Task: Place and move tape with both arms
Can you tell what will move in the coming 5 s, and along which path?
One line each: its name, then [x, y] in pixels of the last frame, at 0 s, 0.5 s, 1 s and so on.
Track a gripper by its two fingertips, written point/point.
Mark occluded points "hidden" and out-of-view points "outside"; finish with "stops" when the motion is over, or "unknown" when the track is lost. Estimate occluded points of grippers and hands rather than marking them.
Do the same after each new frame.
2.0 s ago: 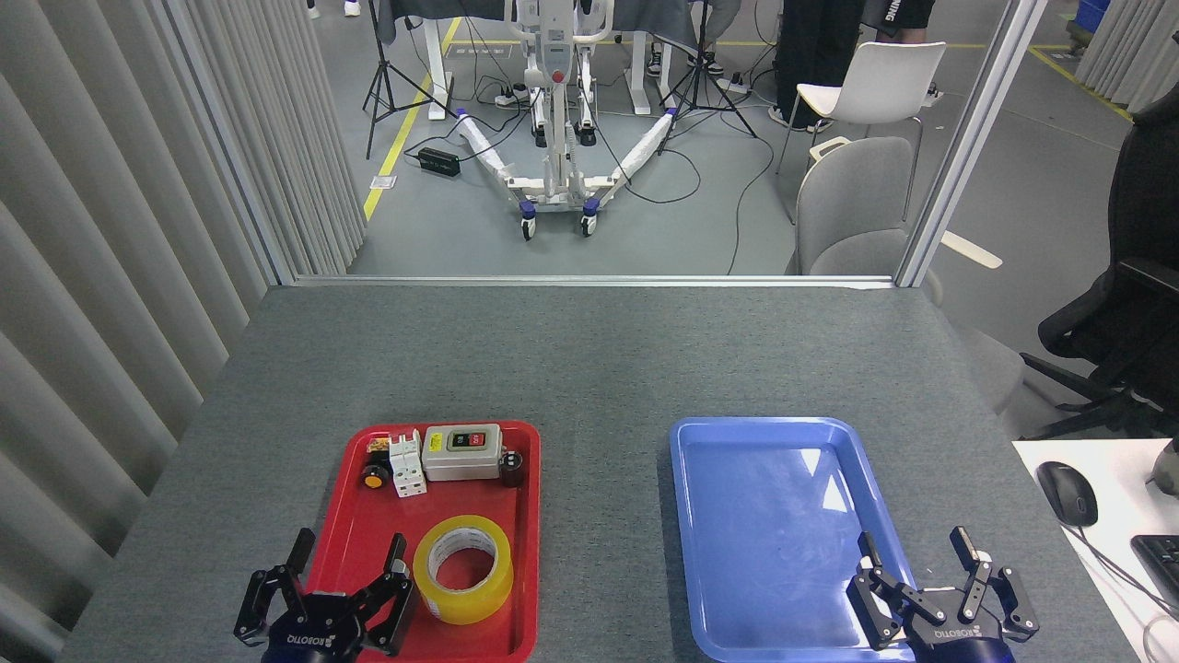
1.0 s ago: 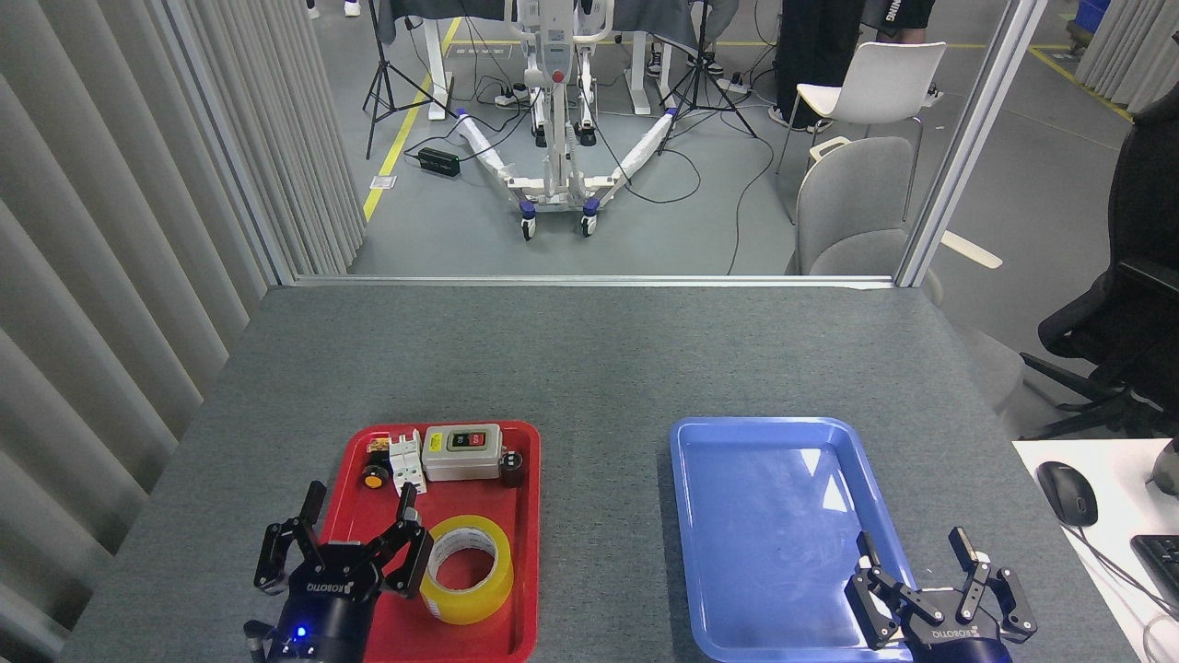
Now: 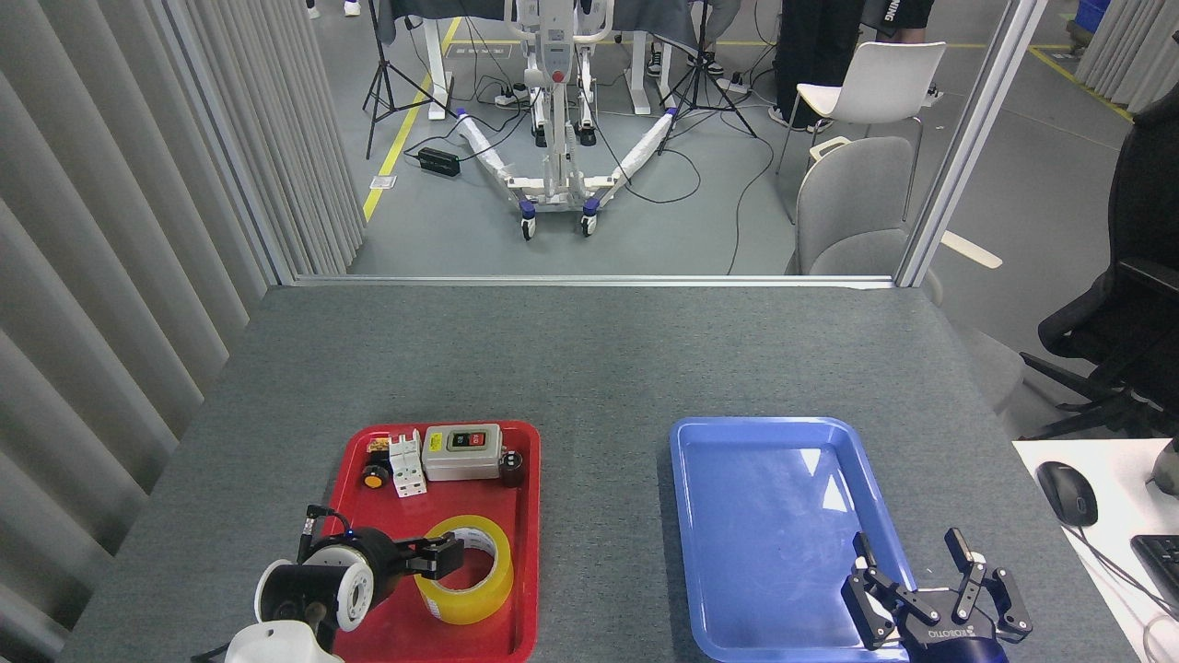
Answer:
yellow tape roll: [462, 569] [462, 569] [464, 569] [477, 548] [499, 530] [547, 567] [586, 618] [588, 622] [586, 622] [585, 623] [576, 624]
robot's left gripper: [373, 534]/[447, 535] [384, 555]/[454, 556] [425, 555]/[432, 555] [446, 543]/[446, 543] [453, 499]/[453, 499] [561, 584]/[561, 584] [585, 622]/[585, 622] stops
robot's right gripper: [947, 529]/[861, 534] [944, 531]/[858, 536] [943, 528]/[858, 533] [942, 527]/[856, 532] [943, 516]/[857, 522] [877, 480]/[801, 503] [790, 544]/[741, 608] [687, 556]/[646, 632] [618, 550]/[582, 609] [580, 562]/[560, 597] [567, 576]/[554, 598]

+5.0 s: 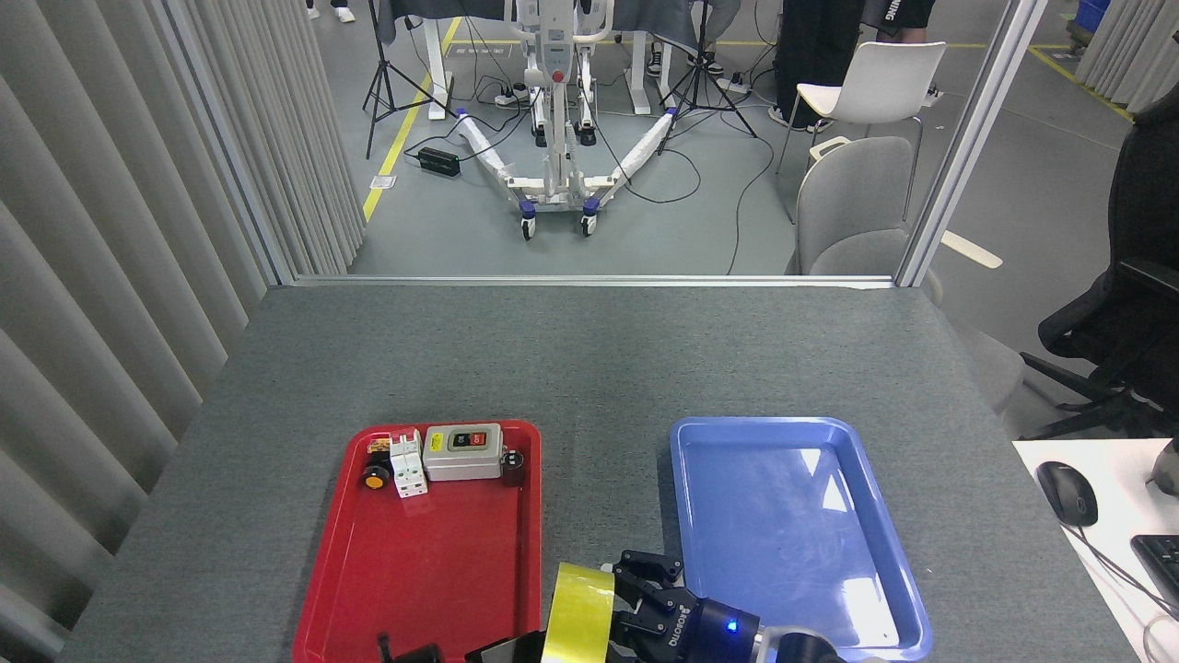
yellow tape roll: [577, 624] [564, 626] [608, 611] [716, 576] [799, 534] [819, 505] [781, 513] stops
robot's left gripper: [581, 624]/[582, 624] [551, 621]/[555, 616] [530, 609]/[532, 603] [399, 527]/[448, 497] [369, 495]/[447, 486] [355, 495]/[436, 490] [346, 500]/[426, 499] [342, 493]/[424, 492] [342, 482]/[424, 481] stops
robot's right gripper: [567, 576]/[554, 599] [568, 577]/[555, 599] [571, 576]/[558, 599] [715, 535]/[702, 553] [849, 519]/[829, 520] [857, 499]/[835, 498] [821, 524]/[800, 521] [835, 513]/[800, 508] [835, 495]/[785, 489] [896, 472]/[822, 471] [933, 473]/[850, 481]

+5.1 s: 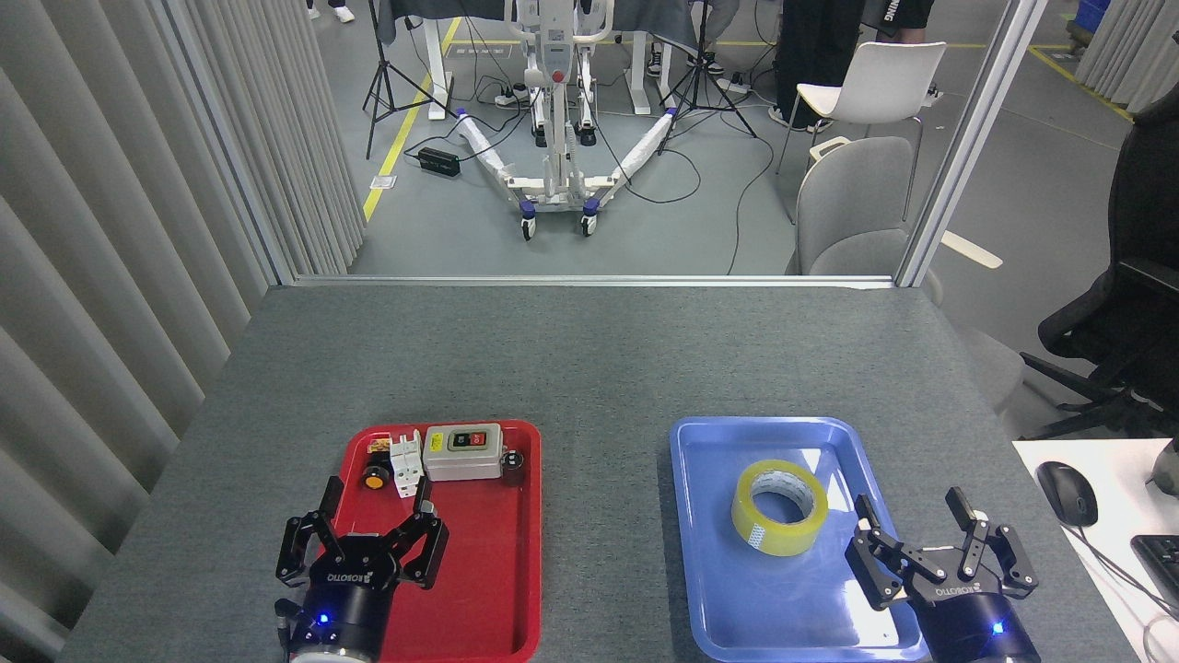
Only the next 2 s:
robot's right gripper: [945, 491]/[860, 499] [980, 519]/[892, 521] [991, 519]/[902, 520] [979, 502]/[892, 505] [975, 500]/[888, 504]

